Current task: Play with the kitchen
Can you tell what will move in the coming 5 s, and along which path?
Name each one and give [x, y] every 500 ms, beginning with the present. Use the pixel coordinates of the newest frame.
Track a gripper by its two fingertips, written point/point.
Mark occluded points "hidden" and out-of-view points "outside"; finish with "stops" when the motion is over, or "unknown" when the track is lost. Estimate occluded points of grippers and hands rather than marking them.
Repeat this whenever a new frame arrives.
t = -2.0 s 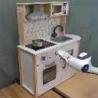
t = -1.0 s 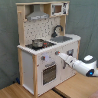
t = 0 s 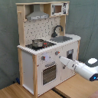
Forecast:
gripper: [60, 57]/[66, 58] [59, 59]/[65, 59] [59, 61]/[66, 60] [59, 64]/[66, 61] [55, 64]/[62, 61] [51, 62]/[58, 59] [47, 61]/[53, 57] [44, 60]/[50, 56] [41, 59]/[47, 56] [41, 59]/[44, 58] [43, 58]/[43, 58]

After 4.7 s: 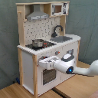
gripper: [43, 58]/[43, 58] [43, 58]/[43, 58] [43, 58]/[43, 58] [43, 58]/[43, 58] [43, 58]/[43, 58] [43, 58]/[43, 58] [43, 58]/[43, 58] [43, 58]/[43, 58] [41, 55]/[44, 61] [43, 56]/[46, 61] [44, 56]/[48, 60]

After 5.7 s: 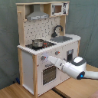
gripper: [48, 57]/[52, 60] [50, 59]/[55, 61] [51, 61]/[57, 61] [53, 61]/[59, 60] [54, 57]/[61, 55] [55, 52]/[61, 50] [55, 47]/[62, 45] [55, 42]/[62, 40] [55, 38]/[61, 36] [54, 35]/[60, 33] [53, 33]/[58, 30]

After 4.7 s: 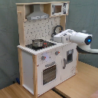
white toy microwave door: [59, 9] [59, 9] [59, 9] [59, 9] [59, 9] [59, 9] [59, 9] [59, 9] [60, 9] [61, 9] [61, 9]
gripper: [53, 35]/[59, 32] [52, 33]/[58, 30] [51, 29]/[56, 26] [49, 24]/[55, 22] [48, 20]/[54, 18] [49, 16]/[54, 15] [50, 12]/[55, 12] [50, 12]/[53, 12] [54, 12]/[54, 12] [56, 12]/[56, 12] [57, 12]/[57, 12]

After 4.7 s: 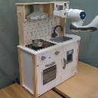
gripper: [56, 12]/[56, 12] [58, 12]/[58, 12] [59, 12]/[59, 12] [56, 14]/[61, 13] [54, 19]/[59, 18] [53, 25]/[58, 24] [53, 31]/[58, 30] [54, 38]/[59, 36] [56, 46]/[61, 43] [60, 52]/[65, 49] [63, 58]/[68, 54]

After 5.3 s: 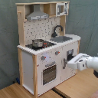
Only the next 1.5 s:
gripper: [66, 61]/[71, 57] [69, 64]/[75, 60] [73, 66]/[78, 62] [76, 67]/[81, 63]

